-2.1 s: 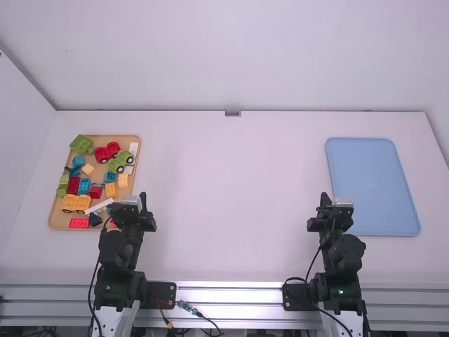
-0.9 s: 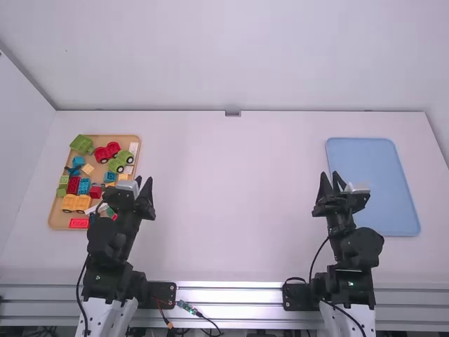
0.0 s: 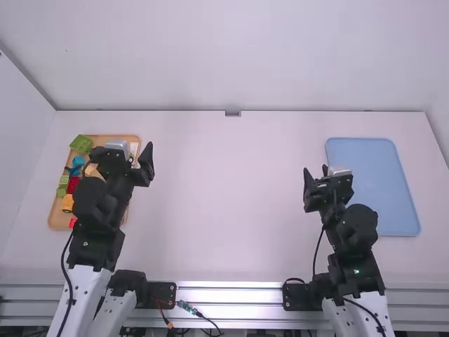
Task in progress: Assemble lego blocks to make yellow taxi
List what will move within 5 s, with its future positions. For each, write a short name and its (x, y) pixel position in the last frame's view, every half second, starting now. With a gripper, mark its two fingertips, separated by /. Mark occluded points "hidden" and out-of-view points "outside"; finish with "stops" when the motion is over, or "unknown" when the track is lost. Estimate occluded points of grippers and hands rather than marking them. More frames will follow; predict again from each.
robot's left gripper: (127, 141)/(150, 144) (134, 144)/(163, 145) (135, 157)/(165, 152) (122, 170)/(151, 157) (85, 177)/(107, 154) (73, 210)/(82, 182) (74, 212)/(84, 184) (74, 214)/(86, 189) (74, 215)/(85, 192) (75, 214)/(85, 192) (76, 217)/(87, 195)
robot's right gripper: (306, 169)/(322, 166) (306, 158)/(329, 156) (300, 132)/(334, 130) (286, 142)/(317, 139) (283, 132)/(313, 129) (278, 138)/(306, 136) stops

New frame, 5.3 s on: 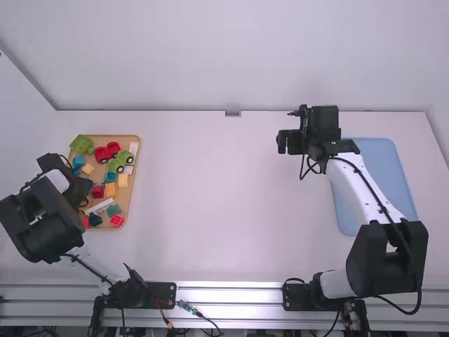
yellow wheeled car base: (76, 204) hidden hidden hidden hidden (156, 140) (194, 168) (222, 192) (223, 198) (222, 200) (222, 202)
robot's left gripper: (74, 213)/(85, 191) (78, 215)/(88, 195) (80, 213)/(87, 198) (80, 211)/(88, 197) (79, 208)/(87, 193) (111, 163)/(127, 156) (195, 172)/(204, 186) (212, 188)/(213, 203) (218, 188)/(217, 204) (216, 196)/(215, 211) (214, 190)/(212, 216)
robot's right gripper: (278, 138)/(306, 136) (278, 138)/(306, 136) (278, 138)/(306, 137) (278, 138)/(306, 136) (278, 138)/(306, 136) (278, 137)/(306, 135) (288, 143)/(317, 143) (286, 149)/(314, 141) (274, 166)/(299, 154) stops

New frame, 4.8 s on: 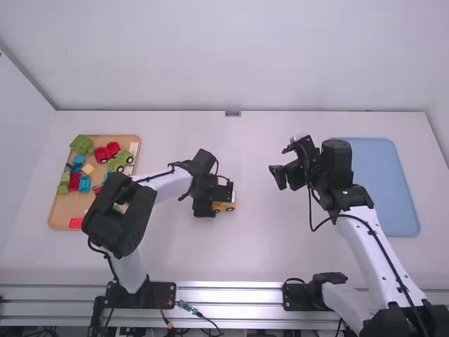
robot's left gripper: (216, 192)/(214, 216) (211, 176)/(209, 202) (139, 131)/(163, 145) (77, 155)/(103, 141) (77, 167)/(99, 148) (83, 171)/(105, 153) (79, 171)/(98, 156) (81, 175)/(96, 161) (82, 174)/(96, 161) stops
robot's right gripper: (271, 167)/(297, 153) (271, 162)/(297, 149) (270, 161)/(297, 147) (267, 159)/(293, 145) (270, 157)/(298, 145) (270, 158)/(298, 146) (270, 158)/(298, 146) (270, 158)/(298, 146) (266, 159)/(294, 147) stops

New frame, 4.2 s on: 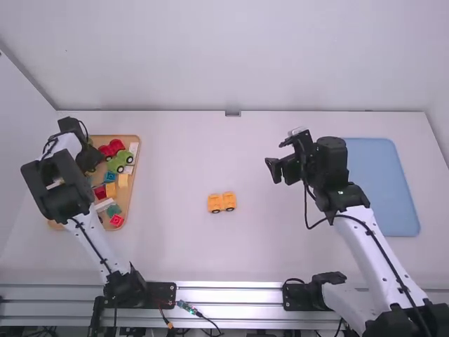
robot's left gripper: (83, 175)/(96, 163) (85, 174)/(96, 164) (85, 174)/(95, 164) (87, 172)/(93, 166) (86, 176)/(91, 171) (111, 168)/(116, 163) (154, 168)/(159, 163) (161, 175)/(165, 169) (177, 195)/(181, 188) (184, 202)/(188, 195) (185, 207)/(192, 195)

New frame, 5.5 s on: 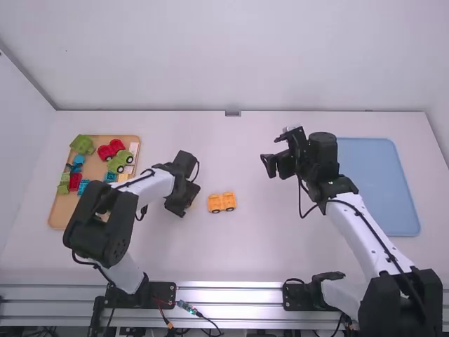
robot's left gripper: (182, 212)/(193, 196) (176, 171)/(201, 156) (178, 151)/(205, 158) (181, 154)/(199, 178) (182, 166)/(188, 195) (187, 173)/(189, 202) (189, 181)/(189, 209) (188, 183)/(187, 211) (187, 184)/(186, 211) (186, 184)/(186, 211) (193, 194)/(190, 217)
robot's right gripper: (262, 156)/(288, 144) (262, 160)/(288, 148) (250, 179)/(266, 157) (245, 187)/(256, 164) (232, 204)/(234, 176) (231, 210)/(229, 183) (226, 212)/(225, 186) (224, 213)/(223, 187) (222, 214)/(221, 189) (224, 208)/(224, 193) (231, 206)/(232, 191)

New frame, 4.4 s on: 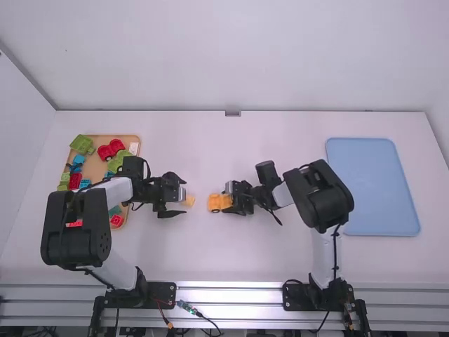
yellow wheeled car base: (222, 202) (225, 201) (228, 200) stops
robot's left gripper: (186, 184)/(186, 211) (193, 188)/(191, 213) (189, 184)/(185, 207) (193, 188)/(189, 210) (193, 189)/(189, 208) (193, 187)/(190, 205) (194, 192)/(191, 209) (193, 192)/(190, 206) (193, 195)/(190, 207) (193, 194)/(190, 205) (192, 196)/(191, 203)
robot's right gripper: (223, 209)/(223, 194) (230, 206)/(231, 191) (231, 206)/(232, 191) (231, 207)/(232, 191) stops

